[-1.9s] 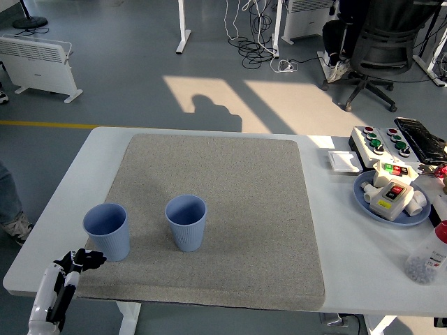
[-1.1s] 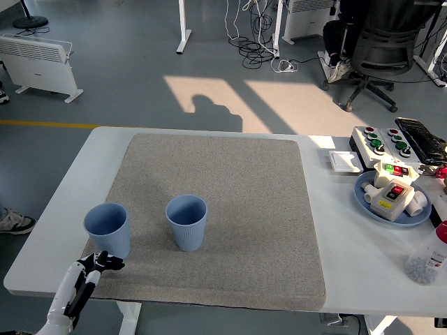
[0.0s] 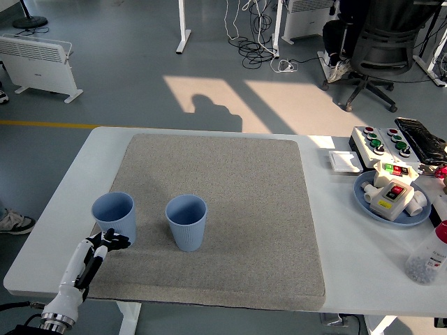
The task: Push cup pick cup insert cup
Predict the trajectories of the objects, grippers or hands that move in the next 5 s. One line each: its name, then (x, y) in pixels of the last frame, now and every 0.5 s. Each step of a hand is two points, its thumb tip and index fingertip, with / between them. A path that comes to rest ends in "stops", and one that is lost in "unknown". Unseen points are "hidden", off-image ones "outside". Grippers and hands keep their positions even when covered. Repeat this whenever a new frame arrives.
blue ribbed cup: (115, 221) (115, 216) (116, 208) (117, 201) (118, 195) (119, 188) (121, 183) stops
white and black robot hand: (111, 230)/(128, 239) (111, 223)/(128, 232) (112, 214)/(129, 223) (115, 207)/(131, 217) (120, 201)/(135, 212) (124, 192)/(139, 203) (129, 186)/(143, 197) (131, 182)/(144, 194) (122, 182)/(134, 193) (146, 189)/(146, 176) (169, 226)/(184, 176)

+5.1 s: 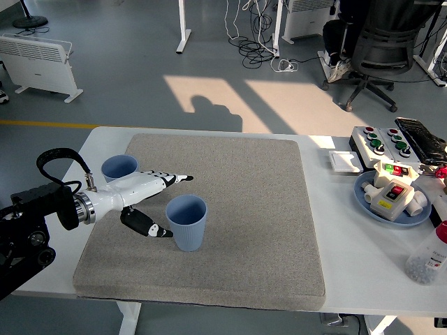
blue ribbed cup: (186, 223) (186, 223) (184, 223) (176, 219) (161, 209) (133, 158) (112, 142) (110, 145) (109, 149) (112, 154) (119, 173)
white and black robot hand: (172, 234)/(192, 178) (182, 236)/(210, 186) (181, 237)/(209, 206) (174, 233)/(200, 203) (160, 223)/(185, 192) (133, 171)/(156, 140) (114, 153)/(133, 122) (112, 156)/(130, 125) (112, 161)/(128, 130) (115, 160)/(128, 124) (113, 154)/(125, 111)

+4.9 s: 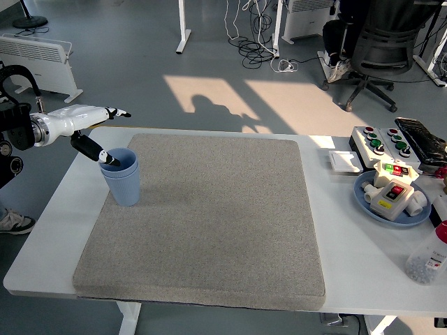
white and black robot hand: (119, 164)/(130, 116) (92, 115)/(104, 90) (55, 85)/(75, 84) (14, 132)/(44, 135) (3, 181)/(36, 182) (10, 181)/(41, 179) (17, 184)/(45, 182) stops

